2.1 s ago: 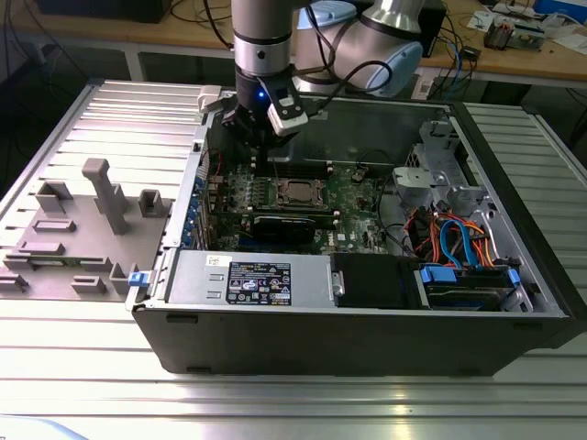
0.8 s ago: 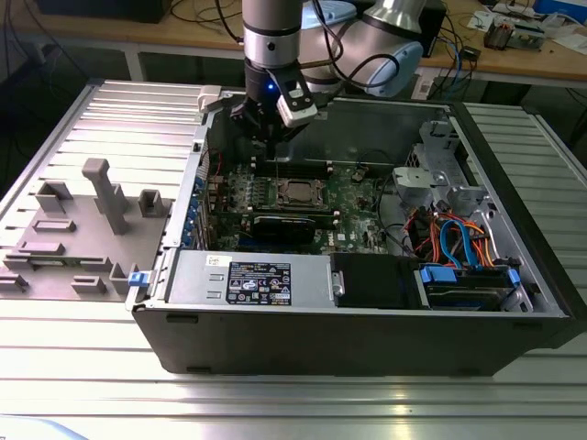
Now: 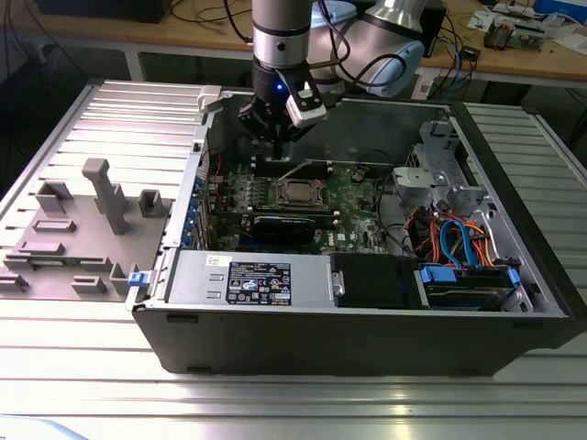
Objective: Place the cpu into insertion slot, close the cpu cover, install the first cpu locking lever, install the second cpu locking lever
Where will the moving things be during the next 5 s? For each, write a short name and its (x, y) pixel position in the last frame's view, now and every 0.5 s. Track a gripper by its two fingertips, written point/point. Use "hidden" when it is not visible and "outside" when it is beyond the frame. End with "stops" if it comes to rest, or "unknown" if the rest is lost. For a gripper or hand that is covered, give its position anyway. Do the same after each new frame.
gripper: (277, 158)/(277, 158) (278, 158)/(277, 158) (278, 158)/(278, 158) (278, 157)/(278, 157) (280, 160)/(280, 160) (284, 163)/(283, 163) (290, 164)/(290, 164) (294, 166)/(294, 166) (296, 166)/(296, 166) (299, 167)/(299, 167) (302, 168)/(301, 168)

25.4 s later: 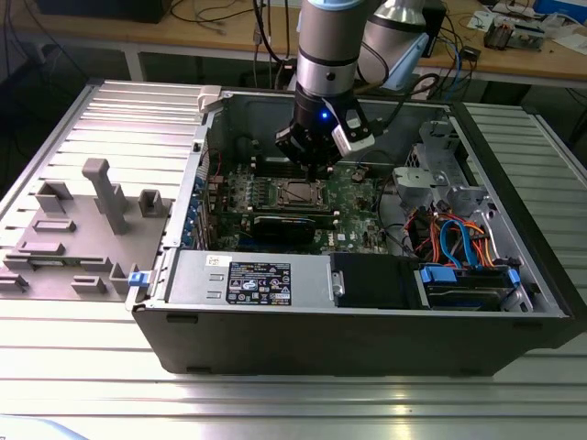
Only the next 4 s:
gripper: (311, 180)/(311, 180) (312, 181)/(311, 181) (312, 181)/(311, 181) (312, 180)/(312, 180) (312, 185)/(311, 185) (307, 187)/(307, 187) (300, 192)/(299, 192) (293, 194)/(292, 194) (291, 196)/(290, 196)

